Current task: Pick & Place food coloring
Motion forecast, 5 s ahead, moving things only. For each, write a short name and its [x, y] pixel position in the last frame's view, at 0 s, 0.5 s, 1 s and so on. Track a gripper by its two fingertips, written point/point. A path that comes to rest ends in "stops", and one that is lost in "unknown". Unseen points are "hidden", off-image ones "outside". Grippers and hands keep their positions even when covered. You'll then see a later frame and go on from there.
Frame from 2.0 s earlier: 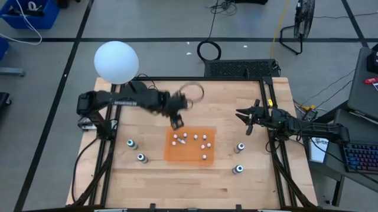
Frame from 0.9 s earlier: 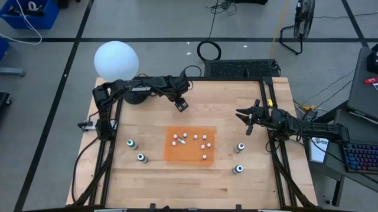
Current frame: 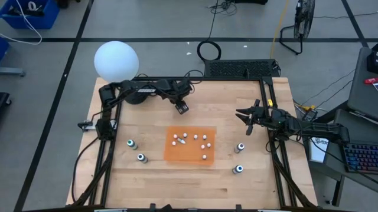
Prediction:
robot's left gripper: [178, 99]/[181, 104] [178, 99]/[181, 104] [178, 100]/[181, 104] [178, 104]/[178, 105] [178, 124]/[179, 126] [181, 130]/[182, 132] [182, 131]/[182, 133] [182, 131]/[182, 133] [182, 133]/[182, 135] [181, 131]/[182, 136] [181, 128]/[184, 135]

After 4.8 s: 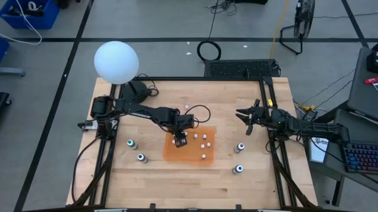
small white-capped bottle: [187, 107] [187, 107] hidden hidden hidden hidden hidden hidden hidden hidden [191, 142]
robot's left gripper: [180, 130]/[183, 137] [181, 108]/[184, 115] [184, 101]/[187, 108] [186, 103]/[189, 109] [185, 103]/[188, 109] [186, 106]/[187, 107] [190, 121]/[190, 123] [191, 135]/[191, 137] [191, 140]/[192, 142] [192, 139]/[192, 143] [184, 134]/[186, 142]

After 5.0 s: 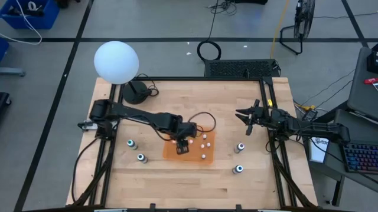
black food coloring bottle: [142, 158] [142, 158] hidden [133, 171] hidden hidden [133, 171] stops
robot's left gripper: [184, 134]/[186, 142] [154, 136]/[158, 145] [136, 144]/[142, 151] [136, 151]/[141, 159] [131, 159]/[138, 166] [128, 148]/[135, 154] [126, 136]/[133, 142] [126, 139]/[133, 145] [127, 139]/[134, 145] [129, 141]/[132, 144] [149, 138]/[151, 142]

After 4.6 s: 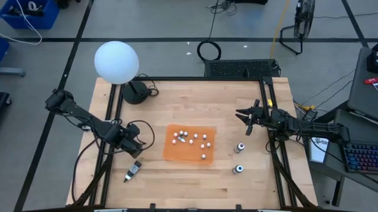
robot's left gripper: [129, 141]/[133, 144] [155, 138]/[157, 142] [169, 145]/[170, 149] [166, 141]/[168, 145] [166, 142]/[168, 146] [169, 145]/[170, 149] [166, 144]/[169, 152] [159, 151]/[163, 163] [129, 168]/[140, 177] [120, 174]/[131, 180] [125, 172]/[133, 178]

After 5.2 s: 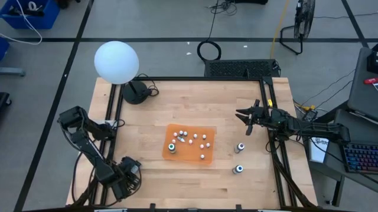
black food coloring bottle: [133, 171] [139, 164] [147, 150] [162, 125] [165, 121] [167, 123] [171, 128] stops
robot's left gripper: [126, 173]/[133, 178] [137, 170]/[140, 173] [141, 152]/[143, 156] [156, 126]/[157, 131] [159, 121]/[161, 126] [161, 121]/[162, 126] [165, 128]/[165, 133] stops
robot's right gripper: [235, 114]/[236, 111] [235, 114]/[236, 111] [235, 113]/[236, 110] [239, 109]/[239, 106] [236, 109]/[236, 106] [201, 133]/[201, 131] [181, 131]/[181, 124] [177, 131]/[177, 125] stops

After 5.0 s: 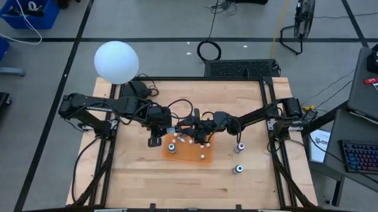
black food coloring bottle: [169, 130] [169, 130] [170, 126] [171, 122] [174, 120] [195, 114] stops
robot's left gripper: [165, 129]/[165, 134] [165, 129]/[165, 133] [165, 129]/[165, 133] [165, 121]/[167, 133] [167, 108]/[171, 125] [179, 111]/[181, 126] [188, 107]/[191, 121] [188, 108]/[190, 121] [189, 110]/[190, 122] [189, 107]/[191, 118] [191, 109]/[192, 119]
robot's right gripper: [177, 130]/[177, 123] [177, 131]/[177, 125] [177, 130]/[177, 126] [177, 123]/[178, 118] [181, 121]/[182, 115] [204, 114]/[205, 108] stops

